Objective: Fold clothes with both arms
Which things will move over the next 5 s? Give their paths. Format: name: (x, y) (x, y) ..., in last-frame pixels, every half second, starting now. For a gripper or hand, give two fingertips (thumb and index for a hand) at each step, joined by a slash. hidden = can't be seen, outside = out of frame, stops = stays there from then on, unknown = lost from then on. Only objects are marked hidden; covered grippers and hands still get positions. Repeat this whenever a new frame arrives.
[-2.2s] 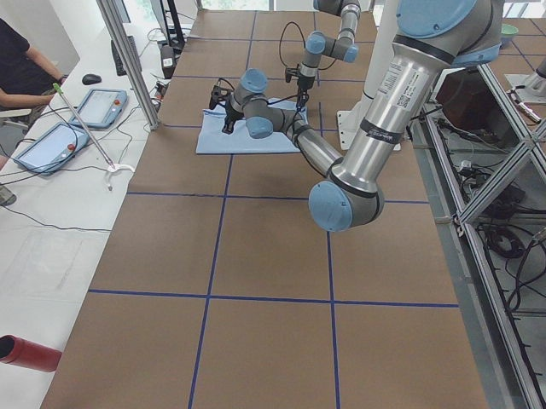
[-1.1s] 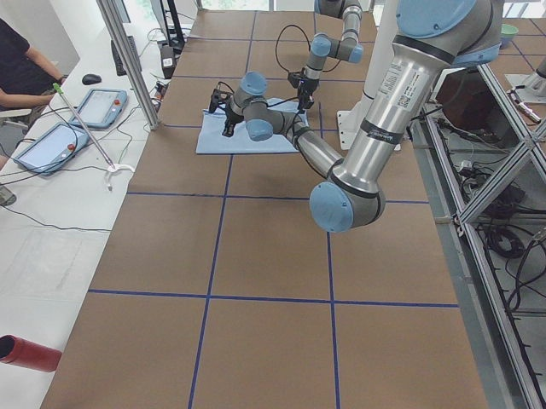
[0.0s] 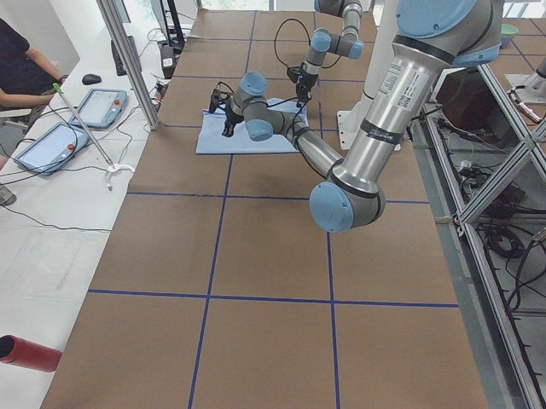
robot's right gripper: (299, 109)/(299, 109) (300, 99)/(300, 99) (308, 99)/(308, 99) (309, 98)/(309, 98) (309, 98)/(309, 93) (307, 99)/(309, 94) (305, 101)/(311, 97) (304, 103)/(311, 99) (305, 104)/(310, 100) (306, 104)/(308, 103) (307, 104)/(307, 103)

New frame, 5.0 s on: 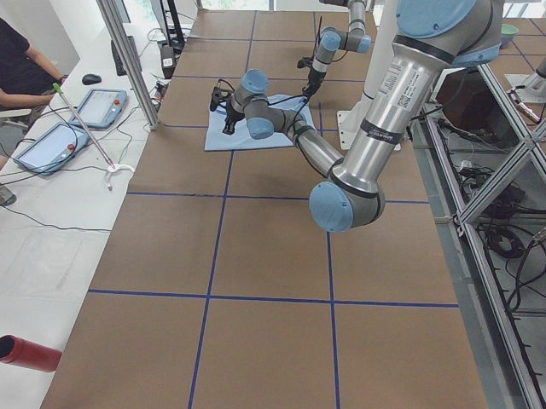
light blue shirt: (259, 123) (262, 122) (264, 121) (266, 121) (266, 121) (266, 121) (265, 120) (264, 119) (259, 121) (254, 122) (248, 124)
robot's left gripper: (225, 132)/(227, 122) (243, 126)/(243, 115) (285, 135)/(281, 123) (314, 143)/(309, 132) (323, 144)/(318, 134) (323, 142)/(322, 139) (324, 130)/(324, 129) (311, 108)/(311, 108) (264, 106)/(264, 105) (244, 113)/(244, 113) (216, 130)/(216, 130)
robot's right gripper: (307, 104)/(307, 104) (311, 99)/(311, 99) (316, 98)/(317, 98) (317, 98)/(317, 98) (317, 97)/(317, 97) (317, 97)/(317, 97) (317, 95)/(318, 95) (310, 81)/(310, 81) (273, 77)/(274, 77) (250, 83)/(251, 83) (231, 93)/(232, 92)

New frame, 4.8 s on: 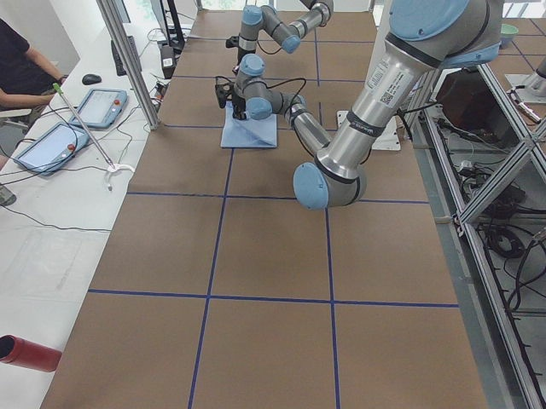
light blue shirt: (250, 124) (245, 124) (239, 125) stops
robot's left gripper: (229, 121)/(229, 121) (201, 142)/(202, 134) (195, 162)/(200, 143) (172, 216)/(188, 195) (166, 274)/(184, 246) (205, 293)/(218, 262) (213, 295)/(225, 264) (223, 283)/(234, 254) (228, 278)/(239, 249) (230, 274)/(240, 245) (232, 266)/(244, 237)
robot's right gripper: (240, 90)/(240, 90) (217, 85)/(221, 80) (216, 60)/(223, 54) (227, 29)/(230, 24) (249, 14)/(249, 8) (264, 13)/(264, 7) (266, 13)/(266, 6) stops

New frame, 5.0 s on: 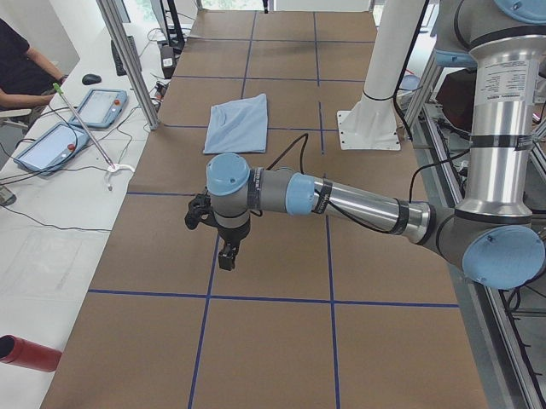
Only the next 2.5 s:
hand on the left: (51, 96)/(54, 100) (51, 96)/(54, 100) (54, 90)/(58, 98) (57, 84)/(64, 96) (59, 83)/(67, 96) (61, 83)/(71, 96)
robot's left gripper: (232, 266)/(243, 237) (245, 266)/(256, 237) (242, 261)/(254, 233) (238, 261)/(251, 233) (236, 274)/(248, 245) (234, 283)/(245, 254)

